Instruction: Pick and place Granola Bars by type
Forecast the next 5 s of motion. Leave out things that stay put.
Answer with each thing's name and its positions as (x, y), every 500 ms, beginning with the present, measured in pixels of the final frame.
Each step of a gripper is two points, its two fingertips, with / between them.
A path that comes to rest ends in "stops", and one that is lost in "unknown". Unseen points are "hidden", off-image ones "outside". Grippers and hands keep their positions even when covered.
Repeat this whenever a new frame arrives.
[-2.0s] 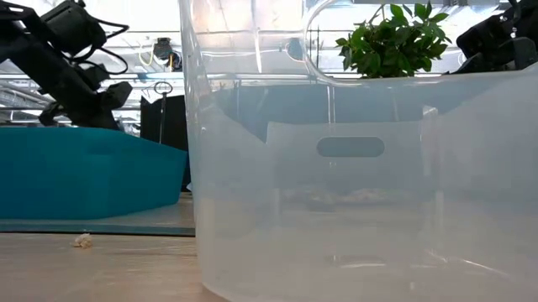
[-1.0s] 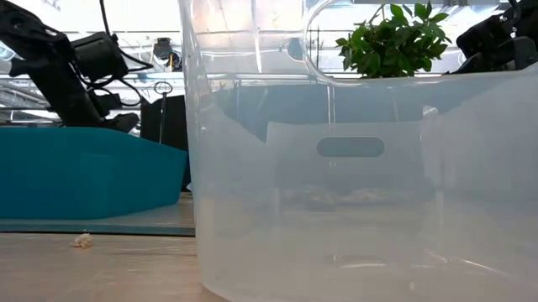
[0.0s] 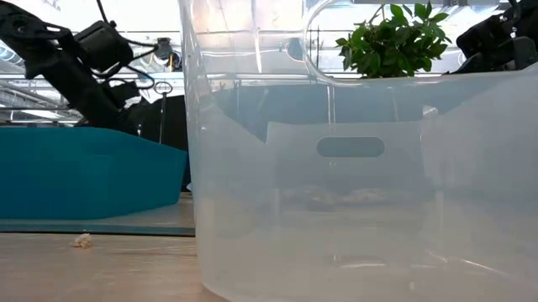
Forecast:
robot's left gripper: (138, 151)/(144, 151) (172, 105)/(177, 102) (208, 52)/(208, 48) (182, 50)/(183, 46) (177, 68)/(178, 64) stops
robot's right gripper: (412, 108)/(405, 111) (412, 109)/(405, 112) (400, 105)/(397, 107) (349, 97)/(351, 96) (316, 152)/(313, 151) (307, 180)/(307, 179) (317, 193)/(317, 191) (315, 195)/(314, 194) (305, 192)/(305, 192) (293, 181)/(291, 179) (307, 194)/(305, 190)

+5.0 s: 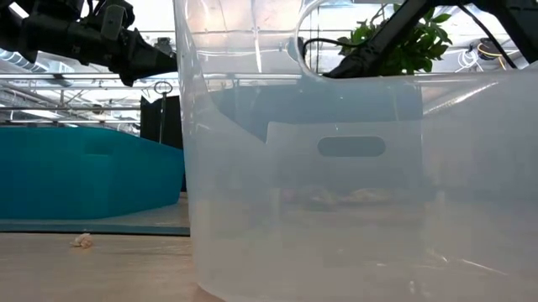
purple granola bar: hidden hidden (266, 74) (272, 56) (279, 39) (282, 32) (282, 32) (282, 32) (282, 32) (281, 32) (271, 34)
robot's left gripper: (178, 67)/(178, 63) (178, 67)/(178, 63) (181, 74)/(181, 71) (215, 53)/(214, 51) (256, 54)/(255, 53) (267, 13)/(264, 9) (267, 11)/(263, 7) (270, 4)/outside (286, 10)/(284, 6) (284, 6)/(283, 5) (279, 6)/(279, 6)
robot's right gripper: (307, 194)/(305, 190) (308, 194)/(308, 194) (279, 95)/(279, 95) (286, 81)/(286, 81) (286, 63)/(286, 63) (289, 63)/(289, 63) (289, 63)/(289, 63) (288, 63)/(288, 63) (289, 64)/(289, 64) (289, 66)/(289, 66) (296, 79)/(292, 83)

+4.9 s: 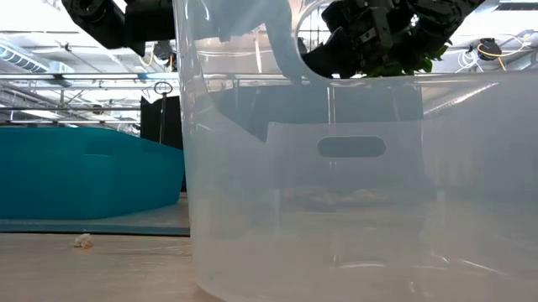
purple granola bar: (279, 32) (238, 43) (206, 53) (187, 67) (143, 84) (90, 106) (85, 135) hidden hidden hidden hidden
robot's left gripper: (282, 4)/(281, 4) (246, 14)/(245, 14) (196, 32)/(195, 31) (187, 41)/(187, 41) (176, 62)/(176, 61) (114, 105)/(114, 103) (103, 132)/(104, 131) (86, 155)/(90, 153) (125, 126)/(132, 115) (182, 101)/(187, 95) (195, 131)/(204, 129)
robot's right gripper: (291, 74)/(288, 76) (336, 73)/(329, 82) (373, 91)/(373, 96) (392, 92)/(393, 96) (395, 112)/(396, 115) (398, 128)/(399, 129) (398, 114)/(399, 116) (400, 106)/(401, 109) stops

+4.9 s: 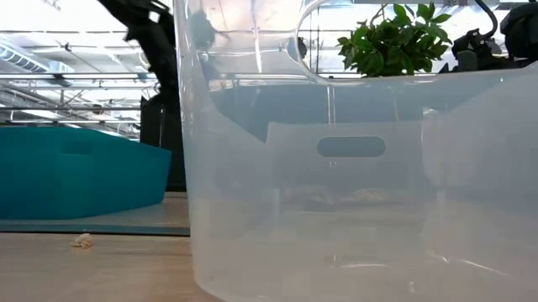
purple granola bar: hidden hidden hidden hidden hidden hidden hidden hidden (218, 79) (169, 80) (122, 64)
robot's left gripper: (194, 127)/(201, 124) (199, 161)/(210, 161) (197, 175)/(205, 178) (196, 181)/(203, 183) (196, 187)/(203, 190) (199, 188)/(200, 188) (209, 163)/(209, 164) (218, 80)/(218, 80) (213, 34)/(213, 34) (161, 39)/(161, 39) (118, 23)/(118, 23)

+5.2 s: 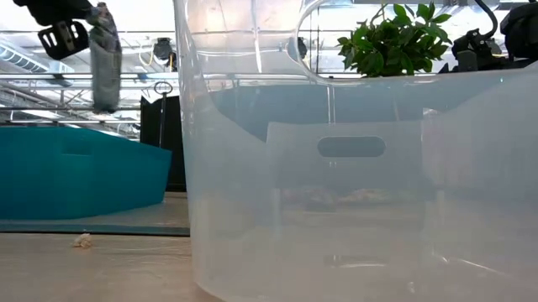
purple granola bar: (106, 59) (109, 81) (112, 98) (112, 100) (104, 114) (82, 146) hidden hidden hidden hidden hidden
robot's left gripper: (97, 17)/(97, 17) (105, 51)/(105, 50) (107, 58)/(107, 57) (108, 59)/(108, 57) (109, 59)/(108, 58) (109, 59)/(108, 57) (130, 63)/(128, 58) (174, 88)/(176, 86) (199, 119)/(212, 108) (230, 139)/(245, 133) (223, 176)/(242, 175)

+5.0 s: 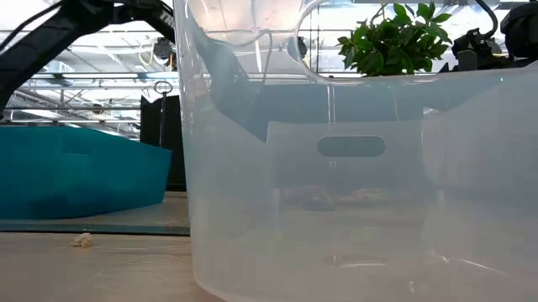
blue granola bar: hidden hidden hidden hidden (263, 82) (211, 54) (156, 38) (122, 11) (118, 26) (120, 85) (120, 120)
robot's left gripper: (223, 178)/(242, 176) (218, 187)/(236, 187) (230, 185)/(231, 185) (238, 158)/(238, 158) (261, 88)/(261, 88) (208, 64)/(208, 64) (158, 47)/(158, 47) (122, 6)/(122, 6) (122, 27)/(122, 27) (124, 86)/(124, 86) (130, 121)/(130, 121)

